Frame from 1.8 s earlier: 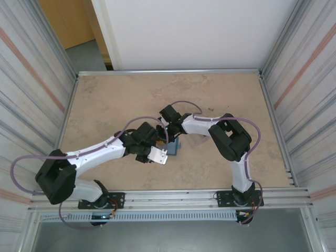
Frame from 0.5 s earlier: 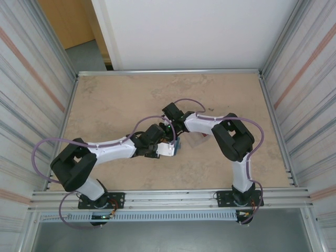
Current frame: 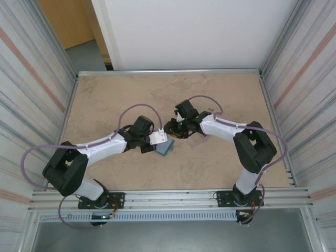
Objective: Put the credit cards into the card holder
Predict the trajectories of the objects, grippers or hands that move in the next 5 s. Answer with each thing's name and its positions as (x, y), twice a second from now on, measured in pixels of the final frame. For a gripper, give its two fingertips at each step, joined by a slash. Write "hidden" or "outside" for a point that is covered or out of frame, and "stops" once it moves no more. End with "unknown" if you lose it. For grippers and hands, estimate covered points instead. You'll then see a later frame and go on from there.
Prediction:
robot's left gripper: (156, 142)/(156, 142) (157, 143)/(157, 143) (156, 143)/(157, 147) (139, 127)/(143, 134) (132, 126)/(137, 131) (145, 131)/(150, 134) (183, 120)/(183, 120) (195, 129)/(195, 129) (192, 136)/(192, 136) stops
robot's right gripper: (164, 132)/(169, 134) (157, 135)/(162, 138) (157, 135)/(157, 135) (146, 132)/(150, 134) (145, 134)/(149, 136) (172, 109)/(181, 110) (204, 118)/(216, 116) (207, 124)/(217, 121) (205, 127)/(215, 124) stops

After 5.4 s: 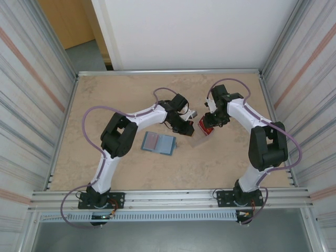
robot's left gripper: (192, 136)/(193, 136) (192, 136)/(193, 136) (193, 136)/(193, 136) (193, 136)/(193, 136) (193, 136)/(193, 136) (193, 137)/(193, 137) (194, 137)/(194, 137) (194, 137)/(194, 137) (194, 137)/(194, 137) (193, 137)/(194, 137) (187, 132)/(187, 132)
robot's right gripper: (207, 126)/(215, 124) (206, 126)/(215, 123) (208, 124)/(215, 122) (209, 123)/(210, 122) (206, 123)/(211, 122) (207, 125)/(214, 123) (210, 123)/(215, 122) (209, 123)/(212, 122) (208, 124)/(212, 122) (202, 126)/(206, 125) (200, 128)/(204, 127)

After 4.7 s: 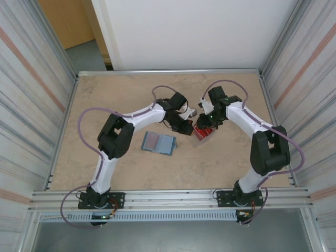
red credit card: (203, 130) (202, 131) (202, 131) (202, 131) (201, 131) (201, 131) (202, 129) (203, 129) (199, 126) (190, 127) (173, 135)
robot's left gripper: (192, 135)/(192, 135) (185, 133)/(185, 133) (186, 138)/(186, 138) (186, 140)/(186, 140) (186, 140)/(186, 140) (186, 140)/(187, 140) (186, 140)/(187, 140) (186, 140)/(187, 140) (187, 133)/(187, 133) (149, 120)/(149, 120) (151, 136)/(151, 136)
robot's right gripper: (199, 127)/(203, 126) (200, 128)/(204, 127) (200, 128)/(205, 127) (200, 128)/(204, 126) (200, 128)/(203, 127) (199, 128)/(202, 127) (197, 129)/(199, 129) (198, 132)/(200, 131) (200, 127)/(200, 127) (184, 135)/(184, 135) (165, 139)/(165, 139)

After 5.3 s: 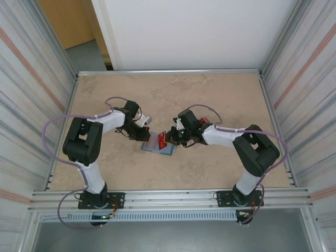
red credit card: (163, 140) (162, 143) (161, 143) (159, 143) (158, 142) (157, 142) (155, 143) (153, 144) stops
robot's left gripper: (150, 141)/(150, 141) (147, 140)/(147, 140) (146, 140)/(146, 140) (147, 141)/(147, 141) (147, 141)/(148, 141) (148, 141)/(148, 141) (148, 142)/(149, 142) (148, 142)/(148, 142) (143, 141)/(143, 141) (146, 146)/(146, 146) (142, 144)/(142, 144)
robot's right gripper: (164, 140)/(164, 140) (163, 143)/(163, 143) (162, 144)/(162, 144) (161, 143)/(161, 143) (161, 142)/(161, 142) (160, 144)/(161, 144) (159, 146)/(162, 147) (156, 145)/(159, 146) (155, 146)/(159, 147) (152, 145)/(156, 146) (152, 146)/(156, 147)

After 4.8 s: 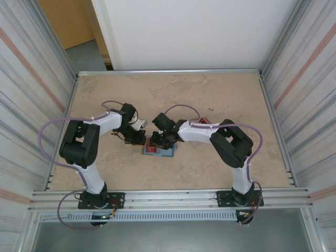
robot's left gripper: (145, 145)/(145, 145) (142, 147)/(142, 147) (143, 148)/(144, 148) (144, 146)/(144, 146) (141, 146)/(148, 144) (146, 147)/(152, 144) (151, 142)/(155, 140) (152, 142)/(156, 139) (159, 143)/(163, 140) (165, 147)/(169, 144) (166, 148)/(169, 146)
robot's right gripper: (152, 146)/(156, 146) (153, 147)/(158, 148) (150, 148)/(156, 148) (157, 146)/(165, 147) (173, 146)/(183, 147) (172, 149)/(177, 149) (169, 146)/(173, 147) (171, 144)/(174, 145) (172, 144)/(175, 145) (173, 145)/(176, 146) (171, 150)/(177, 151)

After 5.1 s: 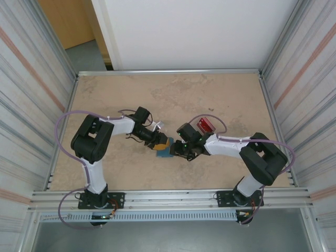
blue card holder: (165, 147) (165, 147) (164, 147) (163, 147) (163, 147) (163, 146) (163, 146) (155, 118) (149, 111) (147, 112) (147, 113)
robot's left gripper: (165, 148)/(169, 146) (165, 147)/(168, 145) (164, 147)/(167, 145) (164, 147)/(167, 144) (164, 147)/(167, 144) (165, 145)/(167, 143) (165, 145)/(168, 143) (139, 106)/(144, 107) (133, 108)/(135, 111) (139, 110)/(139, 112) (145, 115)/(144, 117)
robot's right gripper: (172, 152)/(178, 154) (170, 152)/(175, 154) (169, 152)/(174, 154) (166, 149)/(173, 153) (164, 148)/(171, 152) (163, 145)/(169, 151) (166, 151)/(167, 152) (160, 130)/(161, 130) (157, 114)/(157, 114) (156, 119)/(156, 119) (154, 119)/(154, 119)

